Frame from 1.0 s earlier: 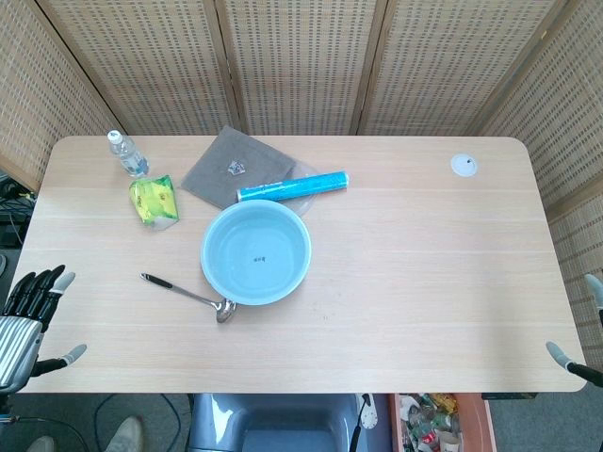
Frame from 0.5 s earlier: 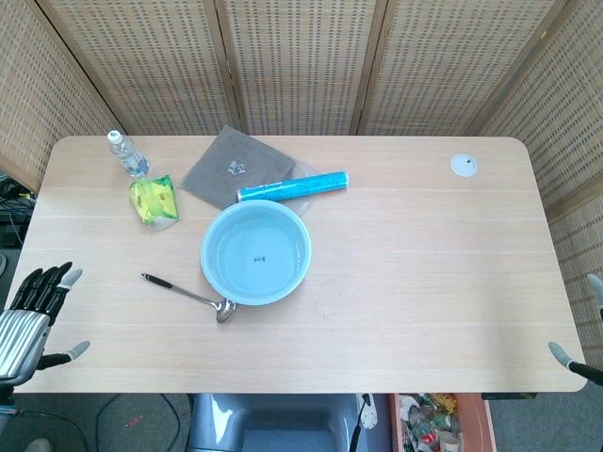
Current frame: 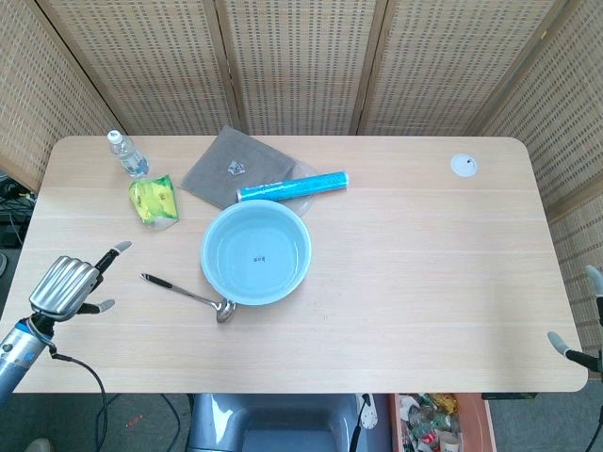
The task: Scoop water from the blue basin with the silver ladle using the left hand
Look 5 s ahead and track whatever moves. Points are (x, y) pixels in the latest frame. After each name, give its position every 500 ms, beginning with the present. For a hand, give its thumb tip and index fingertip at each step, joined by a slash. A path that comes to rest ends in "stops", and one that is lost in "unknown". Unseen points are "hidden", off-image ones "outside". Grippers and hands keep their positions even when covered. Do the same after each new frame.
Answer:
silver ladle with black handle: (190, 297) (190, 297) (190, 297) (190, 297) (190, 297) (190, 297) (190, 297) (190, 297) (188, 300) (188, 308) (203, 304)
left robot hand: (114, 301)/(131, 243) (132, 289)/(150, 261) (149, 290)/(162, 272) (157, 289)/(169, 275) (162, 290)/(173, 276) (167, 291)/(176, 278) (170, 291)/(176, 279) (171, 290)/(174, 281) (167, 288)/(169, 280) (164, 290)/(168, 283) (179, 283)/(183, 275)
right robot hand: (548, 332)/(587, 266) (547, 328)/(584, 262) (543, 327)/(578, 260) (546, 325)/(581, 259) (548, 322)/(586, 256) (550, 321)/(590, 255) (549, 321)/(589, 254) (547, 320)/(585, 253) stops

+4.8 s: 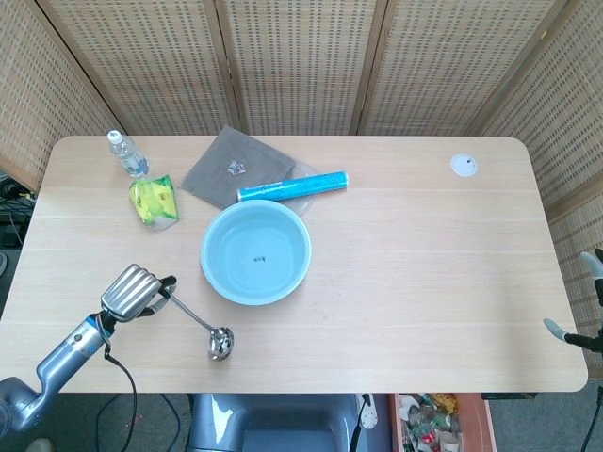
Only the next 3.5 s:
silver ladle with black handle: (192, 316) (219, 285) (243, 243) (253, 241) (252, 248) (249, 242) (240, 237) (232, 231)
left robot hand: (170, 296)/(173, 288) (193, 263)/(197, 255) (217, 224)/(221, 215) (229, 224)/(236, 215) (233, 231)/(239, 222) (225, 226)/(231, 218) (212, 220)/(219, 211) (204, 212)/(211, 202)
right robot hand: (545, 320)/(581, 252) (547, 318)/(587, 252) (551, 318)/(592, 251) (556, 318)/(598, 252) (558, 318)/(601, 253) (557, 319)/(600, 253) (553, 320)/(593, 254) (549, 320)/(587, 254)

